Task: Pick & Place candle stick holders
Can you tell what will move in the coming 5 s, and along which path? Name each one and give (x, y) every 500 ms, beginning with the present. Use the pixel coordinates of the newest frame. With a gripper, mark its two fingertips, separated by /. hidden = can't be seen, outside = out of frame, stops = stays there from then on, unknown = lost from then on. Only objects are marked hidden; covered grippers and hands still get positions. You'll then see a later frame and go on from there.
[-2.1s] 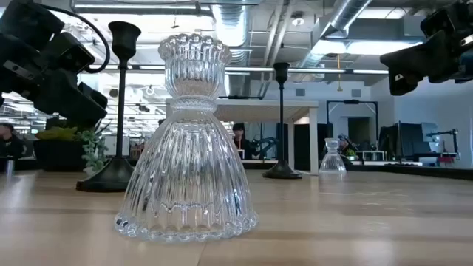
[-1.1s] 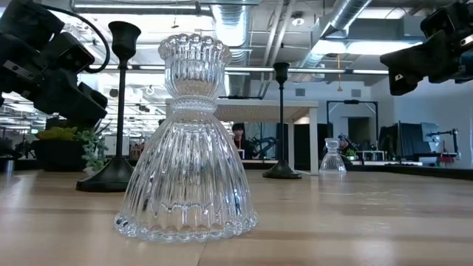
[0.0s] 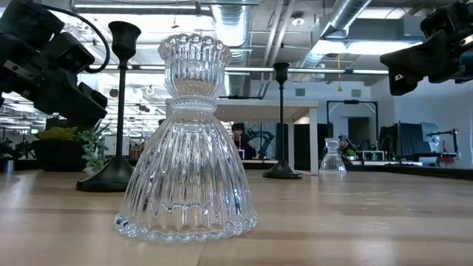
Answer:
robot's left gripper: (102, 117)/(102, 117) (103, 116)/(103, 116) (104, 114)/(103, 114) (104, 113)/(104, 113) (106, 110)/(106, 110) (107, 108)/(107, 108) (109, 105)/(108, 105) (121, 89)/(121, 89) (138, 53)/(138, 53) (163, 28)/(163, 28) (166, 31)/(166, 31)
robot's right gripper: (381, 60)/(381, 60) (381, 60)/(381, 60) (381, 60)/(381, 60) (381, 60)/(381, 60) (381, 60)/(381, 60) (381, 60)/(381, 60) (381, 60)/(381, 60) (376, 51)/(376, 51) (374, 44)/(374, 44) (369, 61)/(369, 61) (362, 60)/(362, 60)

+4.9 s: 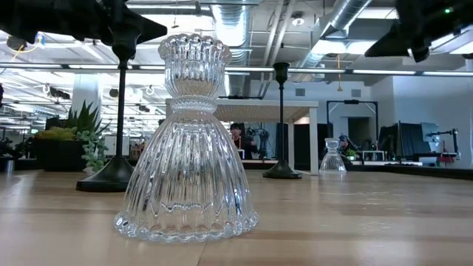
robot's right gripper: (364, 55)/(364, 55) (353, 83)/(353, 83) (345, 102)/(345, 102) (345, 137)/(345, 137) (339, 144)/(347, 143) (325, 134)/(337, 135) (323, 149)/(335, 148) (317, 144)/(329, 144) (317, 155)/(329, 154) (317, 148)/(323, 147) (325, 146)/(331, 145)

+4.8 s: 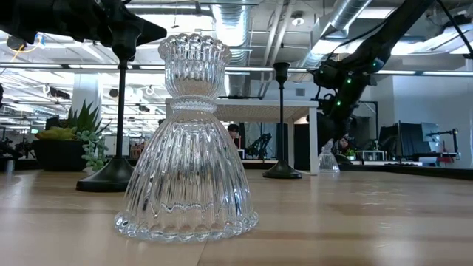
clear glass candlestick holder: (327, 157) (338, 146) (354, 129) (331, 80) (293, 76) (279, 88) (275, 90) stops
robot's right gripper: (320, 149)/(326, 148) (331, 135)/(336, 134) (345, 117)/(350, 117) (323, 69)/(328, 70) (286, 67)/(290, 68) (273, 83)/(277, 84) (269, 83)/(273, 85) (269, 88)/(273, 90) (274, 91)/(279, 91) (271, 89)/(277, 89) (270, 68)/(276, 69)

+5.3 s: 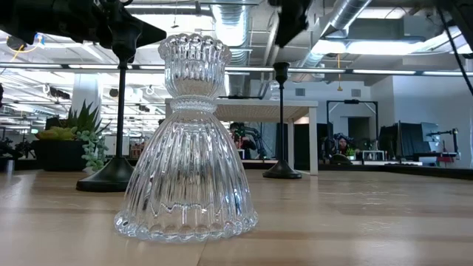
robot's right gripper: (278, 44)/(281, 47) outside/(298, 1) outside (332, 3)/(332, 3) (335, 50)/(335, 50) (335, 78)/(335, 78) (339, 104)/(339, 104) (339, 129)/(339, 129) (323, 138)/(323, 138) (310, 147)/(310, 147) (288, 149)/(288, 151)

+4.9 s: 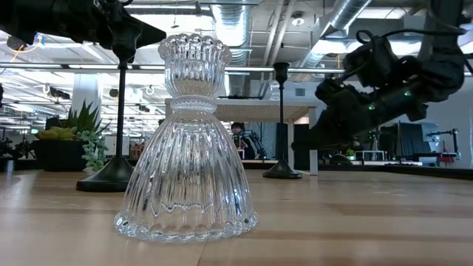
tall black candlestick holder: (282, 122) (282, 122) (279, 121) (279, 120) (278, 120) (279, 118) (279, 119) (289, 92) (287, 47) (276, 37) (270, 40)
white metal shelf riser: (242, 133) (236, 133) (232, 133) stops
robot's left gripper: (165, 37)/(165, 37) (165, 37)/(165, 37) (165, 37)/(165, 37) (165, 37)/(165, 37) (165, 37)/(165, 37) (165, 37)/(165, 37) (165, 37)/(165, 37) (165, 37)/(165, 37) (165, 37)/(165, 37) (171, 18)/(171, 18) (221, 12)/(222, 11)
robot's right gripper: (291, 148)/(290, 148) (281, 142)/(282, 148) (274, 135)/(276, 141) (274, 136)/(275, 139) (275, 137)/(275, 138) (275, 135)/(275, 139) (261, 144)/(262, 146) (271, 126)/(271, 126) (271, 55)/(271, 55) (259, 56)/(259, 56) (254, 59)/(254, 59)

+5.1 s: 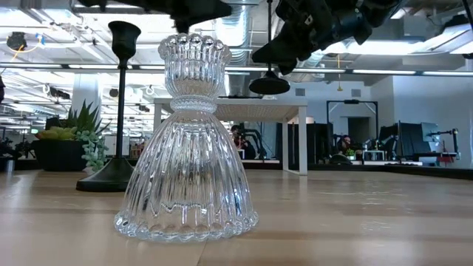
tall black candlestick holder: (270, 40) (270, 39) (270, 39) (269, 39) (269, 39) (270, 39) (270, 40) (263, 36) (245, 25) (231, 45) (228, 64)
robot's left gripper: (232, 10)/(232, 10) (250, 5)/(251, 1) (261, 5)/outside (266, 21)/(271, 12) (274, 14)/(278, 6) (276, 10)/(277, 9) (276, 13)/(277, 12) (274, 11)/(274, 11) outside (232, 28)/(232, 28) (235, 50)/(235, 50)
robot's right gripper: (254, 58)/(254, 58) (254, 58)/(254, 58) (253, 57)/(253, 57) (253, 58)/(253, 58) (253, 58)/(253, 58) (253, 58)/(253, 58) (253, 56)/(252, 57) (286, 48)/(284, 51) (299, 52)/(299, 52) (313, 66)/(313, 66) (322, 65)/(322, 65)

